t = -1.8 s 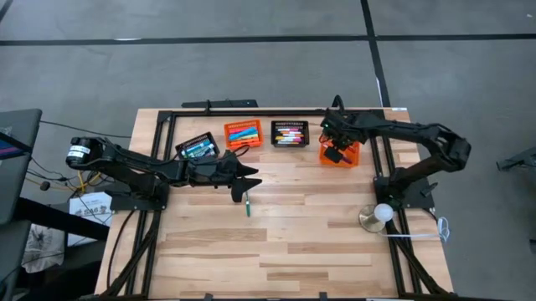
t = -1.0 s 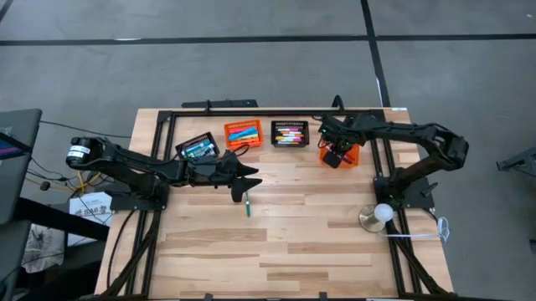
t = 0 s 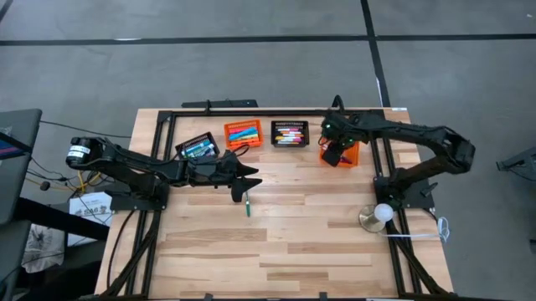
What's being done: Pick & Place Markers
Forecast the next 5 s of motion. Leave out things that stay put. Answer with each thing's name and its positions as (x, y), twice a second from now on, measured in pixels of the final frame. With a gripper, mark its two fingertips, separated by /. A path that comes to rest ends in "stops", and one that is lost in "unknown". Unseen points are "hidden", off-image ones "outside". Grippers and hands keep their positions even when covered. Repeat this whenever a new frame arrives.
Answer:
robot's left gripper: (259, 171)/(262, 181) (259, 172)/(262, 182) (252, 179)/(257, 186) (252, 176)/(258, 181) (250, 174)/(258, 178) (240, 186)/(251, 186) (239, 191)/(251, 190) (241, 197)/(253, 196) (240, 198)/(252, 197) (241, 196)/(253, 195) (240, 194)/(248, 193)
robot's right gripper: (333, 150)/(335, 147) (337, 138)/(339, 134) (349, 147)/(350, 144) stops

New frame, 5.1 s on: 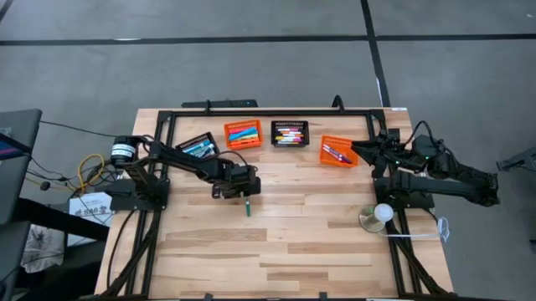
white marker with green cap: (247, 199) (246, 199) (242, 201) (244, 186) (270, 176) (283, 168) (286, 165) stops
robot's left gripper: (239, 195)/(247, 194) (237, 195)/(244, 194) (239, 195)/(240, 195) (242, 182)/(244, 181) (271, 171)/(273, 170) (284, 162)/(285, 161) (286, 159)/(287, 158) stops
robot's right gripper: (350, 147)/(351, 144) (350, 147)/(351, 144) (350, 147)/(351, 144) (350, 148)/(351, 145) (336, 164)/(336, 161) (312, 171)/(313, 165) (298, 172)/(299, 167) (285, 172)/(286, 167) stops

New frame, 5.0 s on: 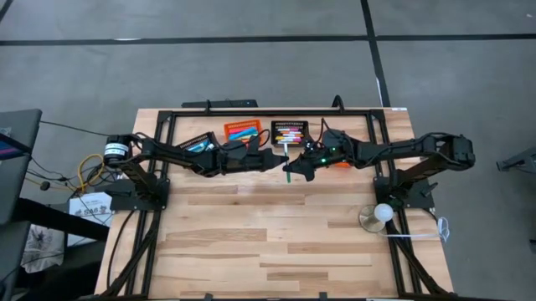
white marker with green cap: (287, 164) (288, 164) (302, 159) (323, 151) (336, 152) stops
robot's left gripper: (286, 158)/(288, 157) (286, 162)/(289, 161) (279, 167)/(283, 166) (267, 156)/(270, 156) (260, 152)/(262, 153) (260, 151)/(262, 154) (260, 151)/(262, 154) (260, 150)/(263, 155) (253, 154)/(254, 159) (225, 164)/(223, 173) (219, 170)/(215, 180)
robot's right gripper: (283, 170)/(283, 170) (284, 171)/(285, 171) (293, 167)/(293, 167) (322, 158)/(322, 158) (336, 147)/(336, 146) (341, 153)/(342, 152) (342, 157)/(342, 155) (339, 149)/(340, 148) (354, 136)/(355, 135) (390, 142)/(390, 141) (363, 154)/(363, 152)

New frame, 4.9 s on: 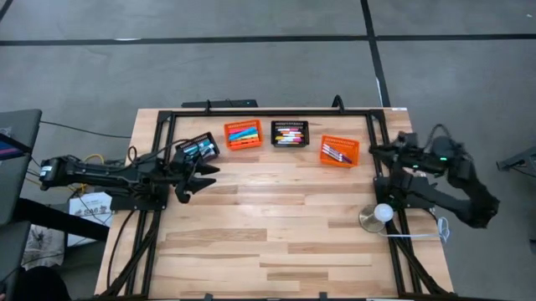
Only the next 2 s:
robot's right gripper: (369, 149)/(369, 148) (355, 144)/(355, 143) (340, 146)/(340, 145) (337, 155)/(337, 153) (337, 154)/(337, 152)

